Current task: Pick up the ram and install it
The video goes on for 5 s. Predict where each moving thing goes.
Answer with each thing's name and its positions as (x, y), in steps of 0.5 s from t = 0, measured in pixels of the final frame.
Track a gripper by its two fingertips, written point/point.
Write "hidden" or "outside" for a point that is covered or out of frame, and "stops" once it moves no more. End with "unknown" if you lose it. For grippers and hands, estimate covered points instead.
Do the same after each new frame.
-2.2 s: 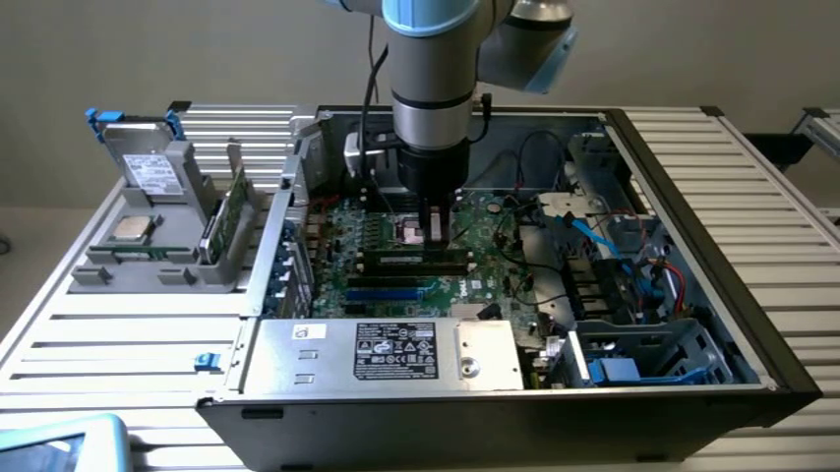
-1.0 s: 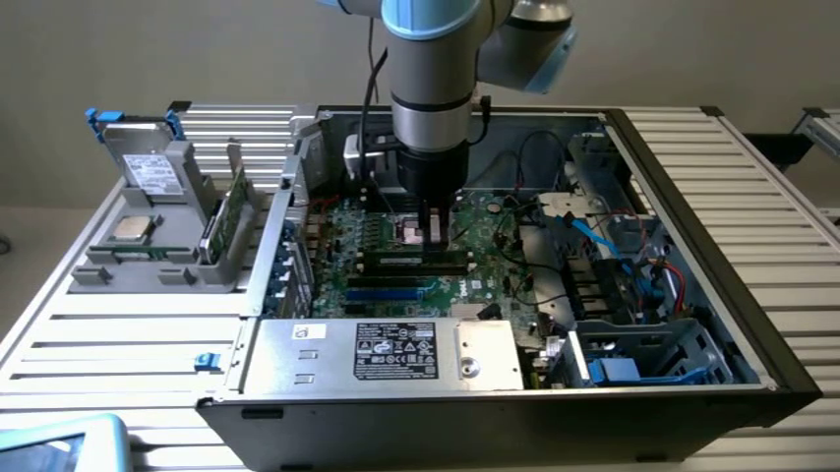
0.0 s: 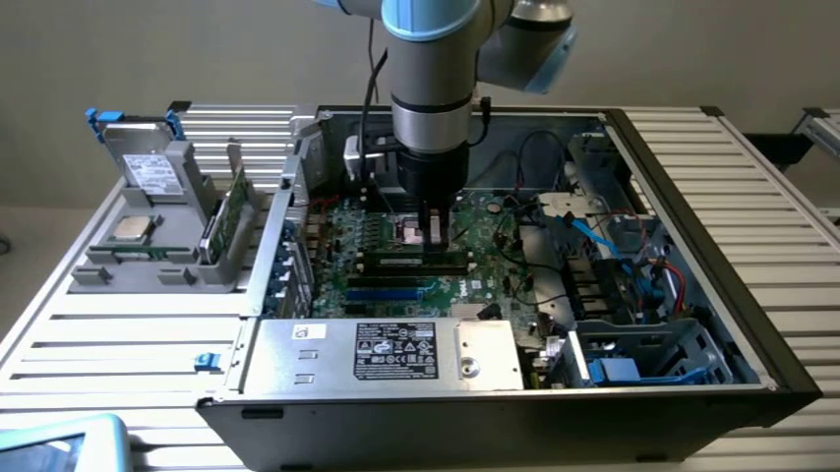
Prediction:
gripper: (433, 257)/(433, 259) (433, 257)/(433, 259) (433, 258)/(433, 260) (432, 258)/(432, 260) (432, 259)/(432, 261) (432, 259)/(432, 261) (432, 256)/(433, 263) (433, 248)/(433, 255) (436, 239)/(436, 246) stops

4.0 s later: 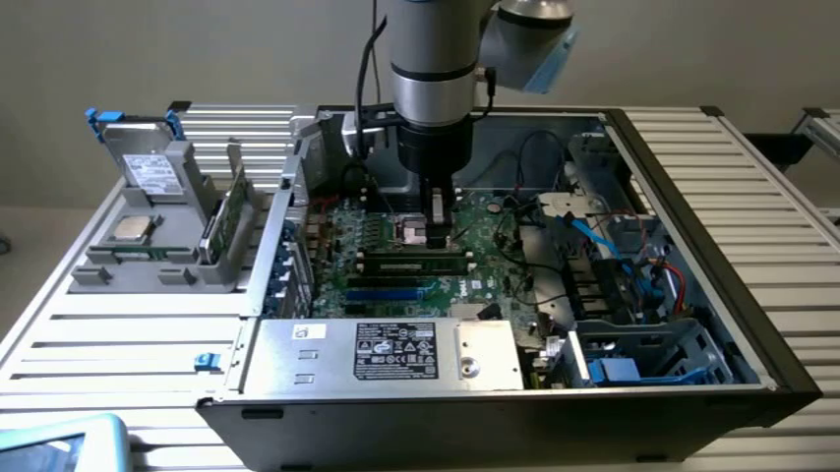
gripper: (436, 239)/(436, 246) (436, 239)/(436, 246) (436, 239)/(436, 246) (436, 242)/(436, 243) (435, 242)/(435, 243) (432, 243)/(432, 244) (436, 247)/(436, 247) (436, 252)/(436, 253) stops

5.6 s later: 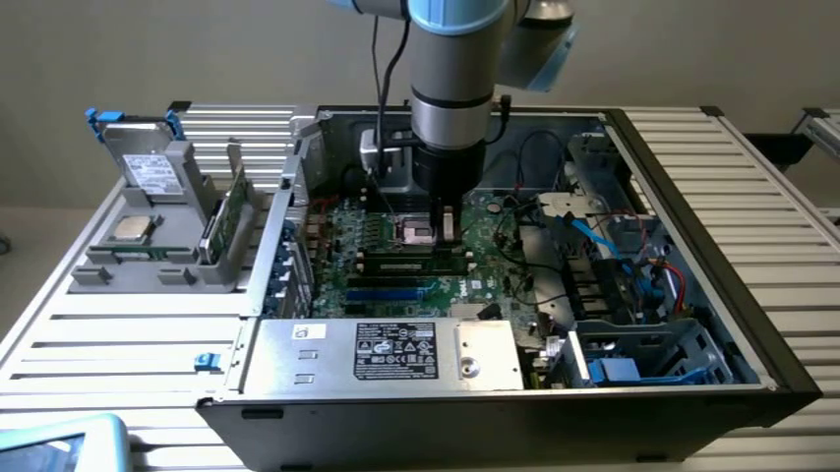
gripper: (441, 256)/(441, 256) (441, 257)/(441, 258) (441, 259)/(441, 259) (441, 259)/(441, 259) (440, 251)/(440, 251) (426, 250)/(426, 250) (417, 251)/(417, 251) (413, 255)/(413, 255) stops

